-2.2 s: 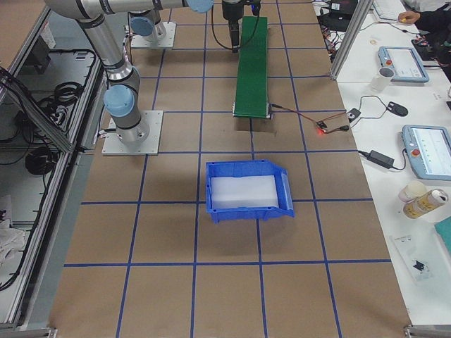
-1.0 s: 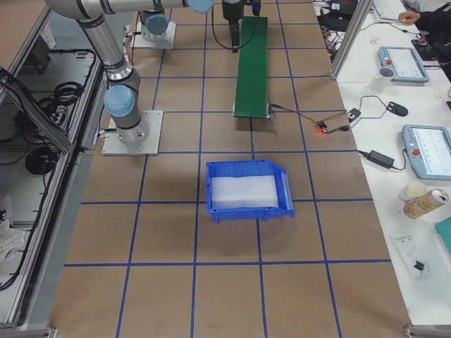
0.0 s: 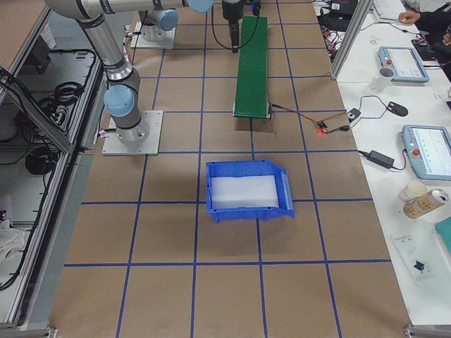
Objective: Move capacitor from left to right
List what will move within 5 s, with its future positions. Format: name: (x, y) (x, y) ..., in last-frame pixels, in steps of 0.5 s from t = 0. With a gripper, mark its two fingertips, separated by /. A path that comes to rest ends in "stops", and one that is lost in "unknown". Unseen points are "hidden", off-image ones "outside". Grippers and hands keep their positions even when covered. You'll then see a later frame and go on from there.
robot's left gripper: outside outside outside/(234, 2) (232, 1)/(232, 7) (231, 0)/(231, 5) (231, 2)/(231, 4) (230, 2)/(230, 4) outside (246, 3)/(245, 5) (250, 13)/(249, 15) (254, 16)/(254, 19)

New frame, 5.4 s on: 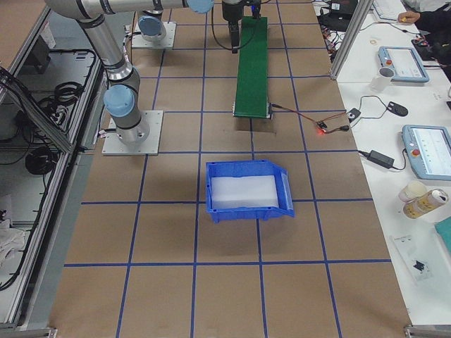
small dark cylindrical capacitor: (255, 21) (254, 25) (254, 29) (254, 33) (254, 36) hidden hidden hidden hidden hidden hidden
robot's left gripper: (255, 18)/(254, 20) (255, 17)/(254, 21) (256, 10)/(256, 17) outside/(243, 3) outside outside outside outside stops
robot's right gripper: (233, 41)/(235, 53) (233, 41)/(235, 53) (233, 41)/(235, 53) (234, 42)/(235, 54) (238, 54)/(240, 66) (245, 71)/(247, 84) (253, 77)/(253, 91) (253, 79)/(252, 95) (252, 81)/(251, 96) stops

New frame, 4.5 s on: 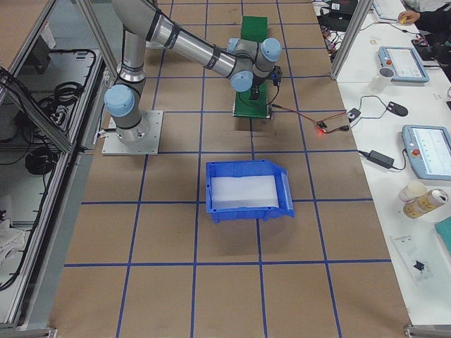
small dark cylindrical capacitor: hidden hidden hidden hidden hidden (254, 93) (261, 110) (273, 137) (268, 156) (262, 174) (259, 184)
robot's right gripper: (251, 82)/(251, 98) (251, 83)/(251, 99) (253, 82)/(253, 98) (254, 80)/(253, 96) (254, 80)/(253, 95) (253, 89)/(253, 95) (263, 93)/(264, 99) (274, 128)/(277, 133) (260, 168)/(265, 174) (250, 177)/(257, 185) (249, 140)/(264, 155)

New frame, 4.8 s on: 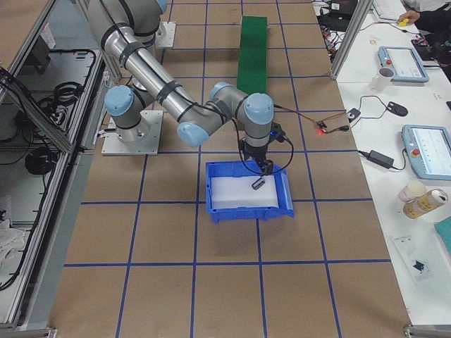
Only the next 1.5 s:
robot's right gripper: (248, 160)/(262, 174) (243, 111)/(255, 127) (236, 62)/(240, 78) (230, 37)/(230, 51)

